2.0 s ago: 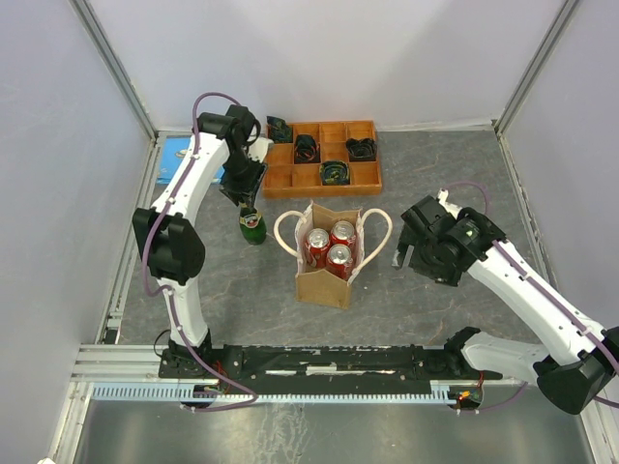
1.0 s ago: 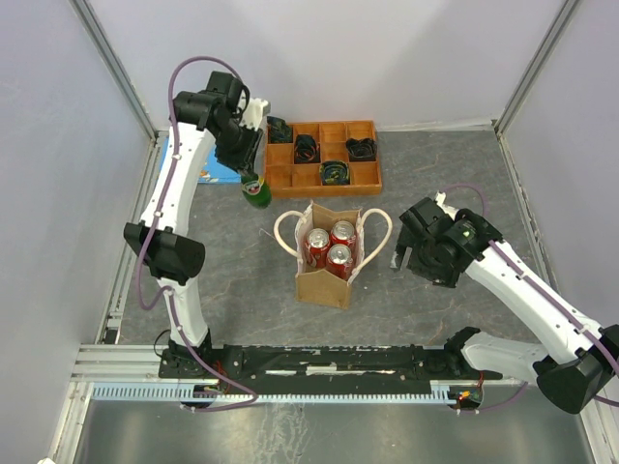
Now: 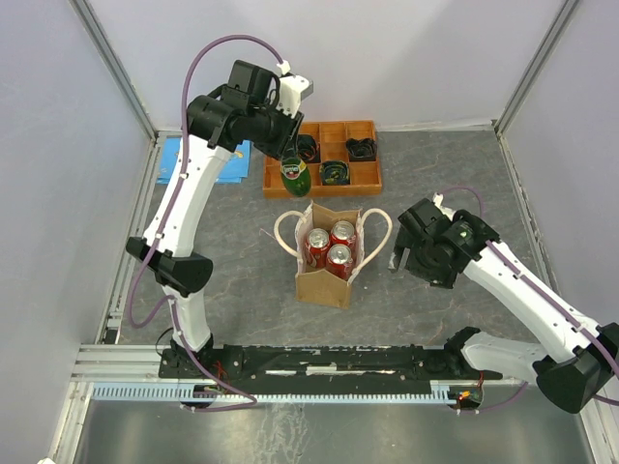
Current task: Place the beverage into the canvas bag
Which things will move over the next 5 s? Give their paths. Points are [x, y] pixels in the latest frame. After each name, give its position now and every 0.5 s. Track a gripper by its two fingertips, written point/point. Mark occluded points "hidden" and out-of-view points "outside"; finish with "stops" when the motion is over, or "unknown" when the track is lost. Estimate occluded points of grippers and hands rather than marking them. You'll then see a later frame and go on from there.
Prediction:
green glass bottle: [294, 174] [305, 173] [317, 199] [315, 233] [308, 253] [306, 257] [309, 260] stops
robot's left gripper: [289, 149]/[296, 154] [299, 145]/[307, 151] [313, 165]/[319, 173] [316, 209]/[321, 216] [305, 232]/[310, 239] [304, 232]/[309, 239] [311, 236]/[316, 244] [313, 247]/[318, 254] [306, 233]/[323, 258] [265, 184]/[293, 204] [176, 211]/[214, 211]
robot's right gripper: [395, 270]/[430, 282] [393, 270]/[428, 281] [392, 269]/[427, 281] [392, 270]/[427, 282] [393, 270]/[428, 282] [393, 270]/[428, 282] [392, 271]/[427, 282] [393, 270]/[428, 282] [394, 270]/[429, 282] [387, 206]/[425, 216] [348, 191]/[383, 192]

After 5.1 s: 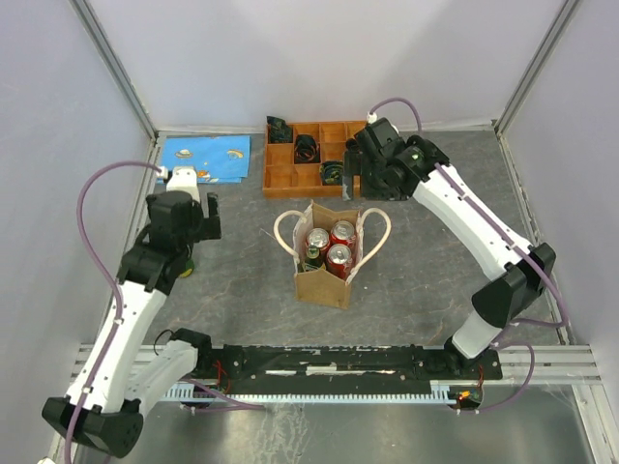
green glass bottle: [176, 259] hidden hidden hidden hidden [196, 250] [220, 236] [237, 223] [253, 204] [270, 182] [286, 187]
robot's left gripper: [173, 218]/[210, 217] [153, 237]/[187, 225] [144, 244]/[177, 228] [153, 247]/[185, 232] [163, 240]/[175, 233] [180, 234]/[193, 230] [207, 217]/[219, 215] [226, 203]/[238, 203] [241, 175]/[254, 177] [262, 153]/[274, 157] [281, 153]/[292, 159]
robot's right gripper: [349, 197]/[384, 197] [361, 207]/[397, 206] [351, 202]/[386, 202] [350, 200]/[386, 200] [352, 202]/[388, 202] [351, 207]/[386, 207] [361, 216]/[397, 218] [366, 222]/[402, 225] [369, 229]/[404, 232] [371, 240]/[406, 244] [352, 258]/[386, 261]

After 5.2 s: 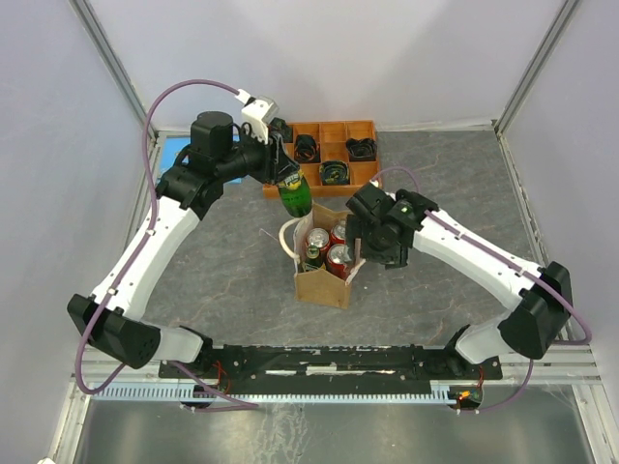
green glass bottle: [292, 188] [294, 189] [303, 198] [321, 216] [334, 236] [340, 253] [336, 264] [333, 272] hidden hidden [335, 275]
robot's left gripper: [288, 159]/[298, 165] [291, 162]/[302, 168] [303, 167]/[312, 174] [320, 180]/[329, 188] [344, 202]/[352, 212] [349, 225]/[356, 234] [340, 244]/[346, 255] [339, 254]/[344, 265] [344, 262]/[348, 273] [342, 267]/[347, 279] [344, 239]/[355, 265]
robot's right gripper: [350, 263]/[385, 266] [344, 283]/[379, 282] [345, 287]/[380, 287] [353, 269]/[388, 272] [373, 251]/[409, 258] [381, 253]/[418, 263] [386, 257]/[422, 268] [391, 258]/[427, 270] [396, 260]/[432, 272] stops

